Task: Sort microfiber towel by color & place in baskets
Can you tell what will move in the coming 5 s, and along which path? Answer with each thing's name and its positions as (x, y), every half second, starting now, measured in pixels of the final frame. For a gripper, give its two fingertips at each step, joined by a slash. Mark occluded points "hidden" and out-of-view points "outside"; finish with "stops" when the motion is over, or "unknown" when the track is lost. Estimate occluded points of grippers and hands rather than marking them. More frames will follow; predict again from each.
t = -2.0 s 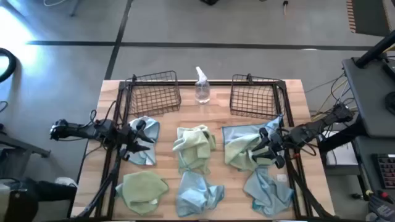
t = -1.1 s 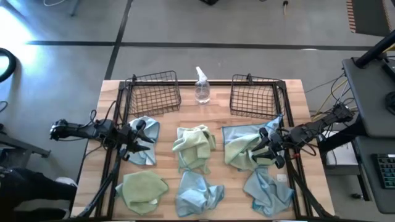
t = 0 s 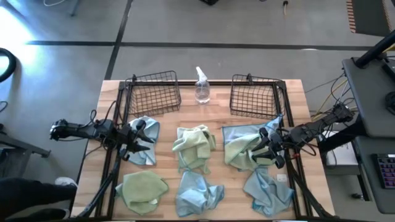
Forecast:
robot's left gripper: (153, 144)/(150, 149) (153, 144)/(150, 149) (153, 144)/(150, 149) (153, 144)/(150, 149) (153, 144)/(150, 149) (153, 144)/(150, 149) (153, 144)/(150, 149) (153, 144)/(150, 149) (153, 144)/(150, 149) (154, 141)/(151, 146) (154, 125)/(154, 131)
robot's right gripper: (253, 157)/(251, 153) (253, 157)/(251, 153) (253, 157)/(251, 152) (253, 157)/(251, 152) (252, 156)/(250, 151) (252, 156)/(250, 151) (252, 156)/(250, 151) (252, 156)/(250, 152) (252, 156)/(250, 151) (251, 154)/(250, 150) (249, 138)/(249, 134)

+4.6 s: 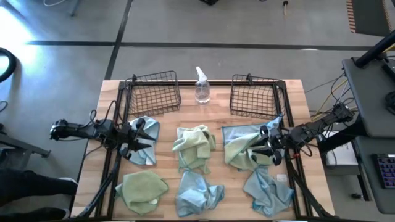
robot's left gripper: (154, 141)/(151, 146) (152, 119)/(153, 124) (142, 104)/(144, 108) (133, 96)/(134, 101) (138, 95)/(139, 101) (144, 100)/(145, 107) (154, 113)/(154, 120) (158, 121)/(159, 127) (164, 126)/(165, 131) (168, 126)/(169, 132) (167, 123)/(168, 129)
robot's right gripper: (251, 152)/(249, 148) (249, 135)/(249, 131) (252, 122)/(253, 120) (259, 114)/(259, 112) (257, 120)/(258, 116) (263, 121)/(264, 117) (271, 128)/(273, 123) (274, 132)/(276, 128) (266, 128)/(269, 124) (262, 133)/(265, 129) (255, 134)/(257, 130)

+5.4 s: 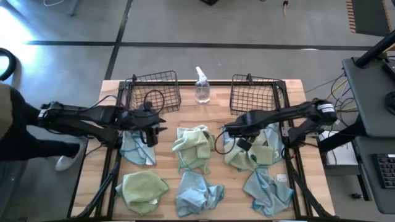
robot's right gripper: (251, 135)/(253, 131) (248, 138)/(250, 134) (244, 135)/(246, 131) (244, 149)/(245, 145) (242, 154)/(243, 150) (246, 156)/(246, 151) (238, 157)/(238, 153) (234, 158)/(235, 154) (235, 159)/(235, 155) (235, 160)/(236, 156) (232, 158)/(232, 157)

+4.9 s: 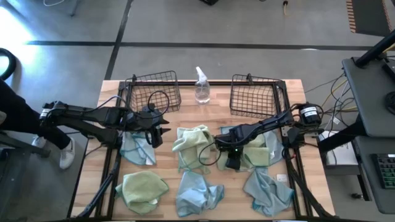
green microfiber towel: (243, 152) (244, 150) (243, 145) (238, 130) (242, 109) (248, 100) (252, 99) stops
robot's left gripper: (169, 123)/(170, 129) (169, 123)/(170, 129) (169, 123)/(170, 129) (169, 123)/(170, 129) (169, 122)/(170, 127) (165, 108)/(166, 114) (163, 101)/(164, 108) (160, 95)/(163, 102) (157, 98)/(159, 105) (156, 104)/(157, 111) (156, 106)/(157, 113)
robot's right gripper: (232, 158)/(233, 157) (236, 156)/(236, 156) (236, 148)/(236, 148) (235, 125)/(235, 125) (240, 97)/(240, 97) (263, 72)/(263, 72) (265, 76)/(266, 75) (257, 95)/(259, 92) (251, 117)/(253, 115) (254, 142)/(256, 140) (251, 155)/(254, 152)

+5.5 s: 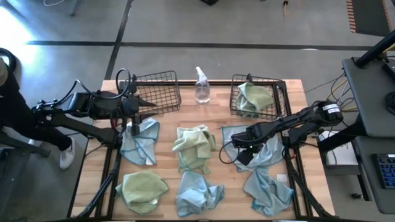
blue microfiber towel: (255, 144) (255, 144) (254, 144) (252, 145) (245, 145) (226, 143) (202, 129) (183, 122) (178, 118) stops
robot's left gripper: (156, 106)/(157, 113) (157, 105)/(158, 112) (157, 105)/(158, 112) (157, 105)/(158, 112) (157, 106)/(158, 112) (157, 106)/(158, 112) (160, 105)/(161, 112) (172, 107)/(173, 113) (169, 102)/(171, 109) (170, 103)/(172, 109) (173, 104)/(174, 111)
robot's right gripper: (248, 158)/(252, 153) (251, 158)/(255, 153) (249, 156)/(253, 153) (248, 155)/(249, 154) (238, 153)/(238, 153) (220, 138)/(220, 138) (202, 118)/(202, 118) (182, 109)/(182, 109) (179, 105)/(179, 105) stops

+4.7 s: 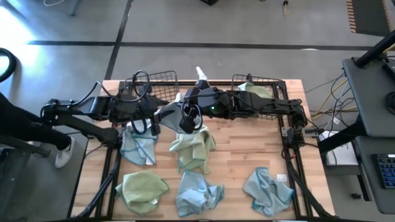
blue microfiber towel: (178, 117) (178, 117) (178, 117) (177, 117) (176, 117) (172, 116) (159, 105) (142, 87) (139, 84) (147, 88) (154, 91)
robot's left gripper: (172, 104)/(174, 110) (173, 105)/(174, 110) (173, 107)/(173, 108) (173, 107)/(173, 108) (173, 107)/(173, 108) (170, 104)/(170, 104) (151, 85)/(151, 85) (131, 68)/(131, 68) (126, 63)/(126, 63) (139, 69)/(139, 70) (134, 64)/(138, 68)
robot's right gripper: (178, 104)/(178, 103) (178, 104)/(178, 104) (178, 104)/(178, 104) (177, 105)/(178, 103) (177, 107)/(180, 101) (183, 110)/(185, 104) (196, 106)/(199, 101) (201, 109)/(204, 104) (200, 115)/(203, 110) stops

